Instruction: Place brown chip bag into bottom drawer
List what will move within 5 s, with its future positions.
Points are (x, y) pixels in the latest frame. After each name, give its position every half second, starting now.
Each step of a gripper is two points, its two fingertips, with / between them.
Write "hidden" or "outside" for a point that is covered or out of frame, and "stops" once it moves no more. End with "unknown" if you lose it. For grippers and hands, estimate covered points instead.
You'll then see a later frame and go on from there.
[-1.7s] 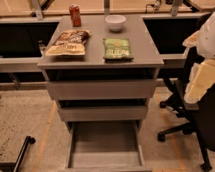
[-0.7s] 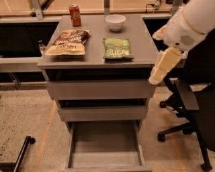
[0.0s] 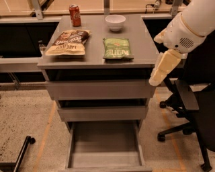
robot gripper: (153, 84)/(152, 79) (128, 74)/(127, 70) (113, 67)/(112, 64) (103, 62)/(102, 59) (91, 58)/(91, 55) (72, 47)/(72, 44) (67, 46)/(67, 43) (66, 49)/(66, 46) (62, 56)/(63, 53) (63, 57)/(64, 53) (68, 53)/(68, 50)

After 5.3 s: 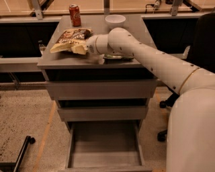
brown chip bag: (72, 41) (75, 44) (78, 52) (80, 70) (90, 87) (92, 100) (94, 114) (98, 132) (98, 139) (96, 139) (92, 140)
robot gripper: (72, 50)/(72, 47) (76, 51)/(77, 48) (79, 60)/(80, 58) (87, 78)/(88, 75) (100, 90)/(101, 86) (99, 100)/(100, 97) (98, 110)/(99, 108) (100, 127)/(101, 125) (101, 135)/(102, 133) (99, 136)/(99, 133) (95, 137)/(95, 135)

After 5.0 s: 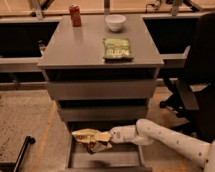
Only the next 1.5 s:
brown chip bag: (92, 140) (93, 149) (94, 153) (95, 154)
robot gripper: (95, 137)/(95, 135) (95, 145)/(95, 143) (95, 148)/(95, 146) (95, 149)/(95, 147)

